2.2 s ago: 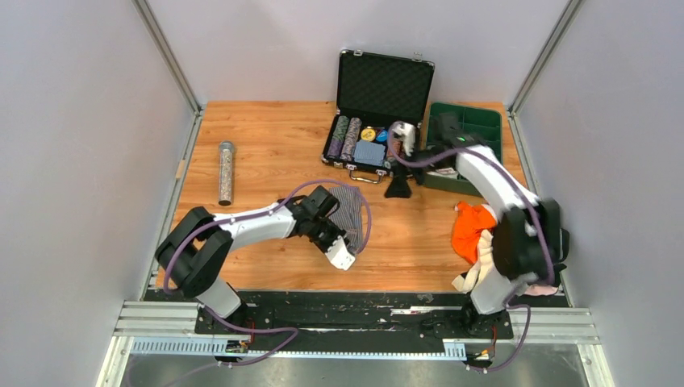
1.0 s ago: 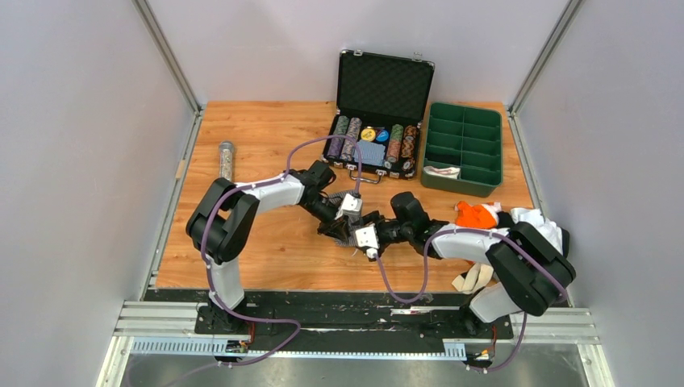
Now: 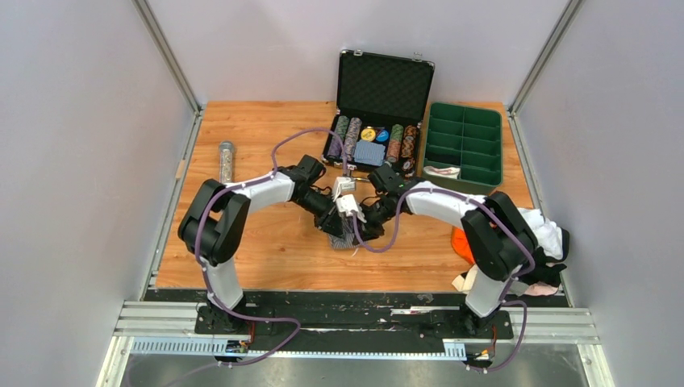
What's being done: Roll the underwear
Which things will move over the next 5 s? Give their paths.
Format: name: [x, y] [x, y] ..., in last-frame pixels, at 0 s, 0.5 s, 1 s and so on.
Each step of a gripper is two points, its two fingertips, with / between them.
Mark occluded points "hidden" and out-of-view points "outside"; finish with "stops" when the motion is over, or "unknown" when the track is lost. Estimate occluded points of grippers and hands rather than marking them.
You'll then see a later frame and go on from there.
grey striped underwear: [342, 227] [344, 232] [346, 234] [346, 233] [352, 231] [359, 228] [366, 226] [363, 242] [361, 244] [358, 243] [355, 241]
robot's left gripper: [344, 237]/[345, 238] [334, 241]/[334, 241] [318, 222]/[322, 226] [336, 252]/[331, 267] [340, 248]/[334, 260] [347, 247]/[345, 250] [357, 245]/[354, 248] [359, 254]/[357, 256] [359, 256]/[358, 257] [360, 256]/[359, 257] [349, 240]/[349, 249]
robot's right gripper: [354, 242]/[353, 239] [351, 249]/[350, 247] [352, 251]/[352, 251] [350, 247]/[351, 247] [351, 247]/[352, 248] [351, 245]/[354, 248] [373, 208]/[379, 210] [417, 218]/[435, 192] [382, 275]/[380, 246] [368, 267]/[364, 246] [360, 257]/[358, 251]

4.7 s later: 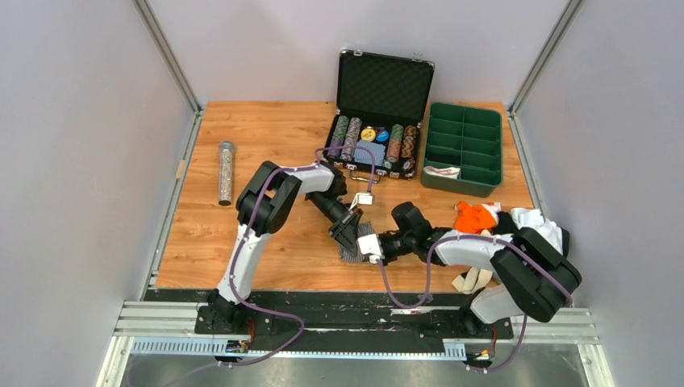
grey striped underwear: [357, 243] [353, 239] [352, 242] [356, 247] [363, 246] [369, 241] [375, 238] [376, 242] stops
robot's left gripper: [358, 254]/[357, 255] [312, 184]/[330, 196] [293, 172]/[311, 179] [336, 233]/[332, 253] [357, 252]/[349, 268] [365, 244]/[363, 249] [366, 243]/[364, 245] [370, 249]/[369, 251] stops
robot's right gripper: [361, 259]/[360, 254] [357, 255]/[356, 249] [352, 252]/[352, 249] [358, 254]/[358, 253] [363, 249]/[364, 250] [367, 243]/[368, 245] [366, 227]/[373, 230] [415, 176]/[437, 159] [412, 256]/[419, 234] [380, 267]/[376, 248] [379, 264]/[375, 248]

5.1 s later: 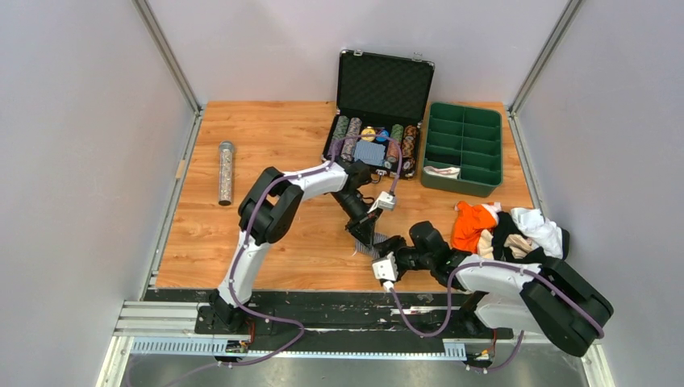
robot's left gripper: [371, 250]/[371, 250] [358, 238]/[354, 254] [364, 231]/[359, 247] [363, 233]/[357, 249] [377, 236]/[375, 242] [373, 238]/[373, 238] [377, 240]/[377, 240] [379, 251]/[379, 251] [379, 253]/[379, 253] [379, 249]/[379, 249] [377, 247]/[377, 247]
robot's right gripper: [377, 260]/[374, 247] [372, 250]/[371, 244] [375, 249]/[375, 242] [376, 248]/[375, 242] [377, 246]/[377, 240] [396, 245]/[403, 213] [412, 240]/[426, 216] [411, 262]/[413, 242] [382, 264]/[377, 243] [375, 261]/[370, 245] [375, 256]/[371, 237]

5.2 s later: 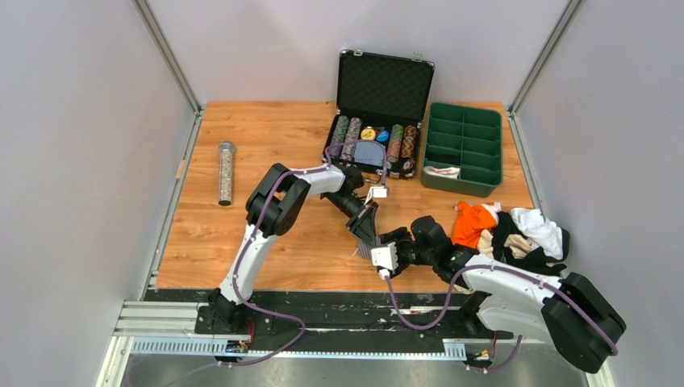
grey striped underwear: [370, 247] [368, 248] [379, 229] [395, 207] [452, 164] [477, 163] [477, 173] stops
robot's left gripper: [375, 249]/[375, 249] [373, 251]/[373, 251] [368, 251]/[367, 252] [346, 209]/[350, 217] [333, 179]/[344, 191] [324, 183]/[337, 196] [320, 185]/[333, 200] stops
robot's right gripper: [382, 256]/[380, 237] [383, 258]/[381, 241] [377, 257]/[375, 249] [390, 244]/[390, 235] [469, 169]/[475, 161] [494, 165]/[497, 157] [493, 174]/[494, 165] [484, 182]/[484, 174] [480, 184]/[480, 177] [481, 183]/[482, 167] [486, 175]/[487, 159]

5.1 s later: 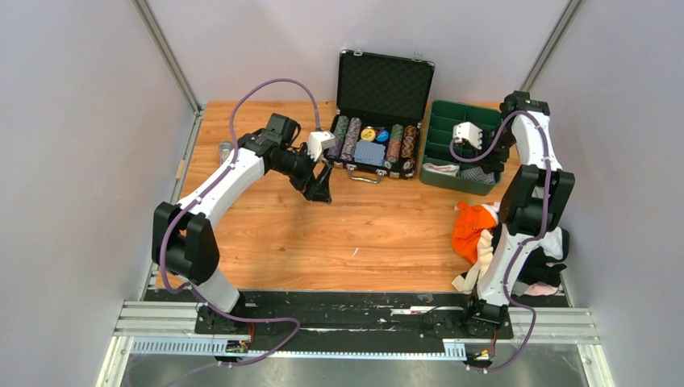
black underwear with beige waistband: [526, 258] [526, 258] [526, 258] [526, 258] [526, 258] [526, 258] [526, 258] [526, 258] [522, 236] [479, 223] [394, 231]
robot's left gripper: [317, 185]/[331, 200] [318, 186]/[332, 200] [317, 185]/[331, 200] [283, 142]/[308, 156] [310, 163]/[324, 171] [315, 170]/[327, 177] [315, 174]/[327, 180] [314, 175]/[327, 182] [314, 175]/[327, 182] [307, 166]/[321, 174] [285, 158]/[302, 168]
robot's right gripper: [487, 172]/[488, 156] [489, 172]/[490, 158] [486, 182]/[489, 168] [496, 153]/[513, 140] [508, 225]/[521, 225] [525, 245]/[536, 248] [535, 245]/[546, 252] [537, 244]/[544, 249] [538, 231]/[539, 231] [444, 146]/[445, 146] [416, 172]/[416, 172]

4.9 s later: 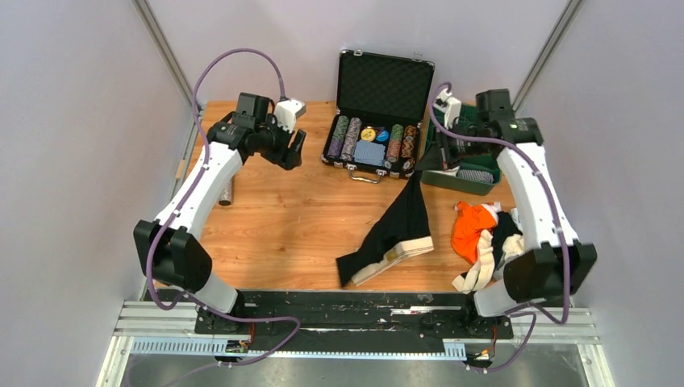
black underwear with beige waistband: [393, 232] [395, 222] [370, 221] [370, 221] [370, 221] [370, 221] [370, 221] [367, 224] [365, 223] stops
robot's left gripper: [285, 153]/[302, 163] [290, 180]/[305, 189] [257, 168]/[275, 175] [309, 175]/[322, 177] [319, 189]/[326, 190] [311, 200]/[320, 202] [300, 191]/[310, 193] [299, 190]/[310, 192] [322, 160]/[333, 163] [329, 207]/[338, 211] [308, 208]/[320, 215]
robot's right gripper: [417, 167]/[418, 167] [382, 163]/[382, 163] [315, 192]/[323, 181] [386, 197]/[406, 188] [386, 215]/[396, 208] [383, 203]/[384, 201] [383, 210]/[383, 210] [344, 240]/[349, 230] [377, 223]/[387, 211] [389, 230]/[404, 220] [385, 224]/[400, 212]

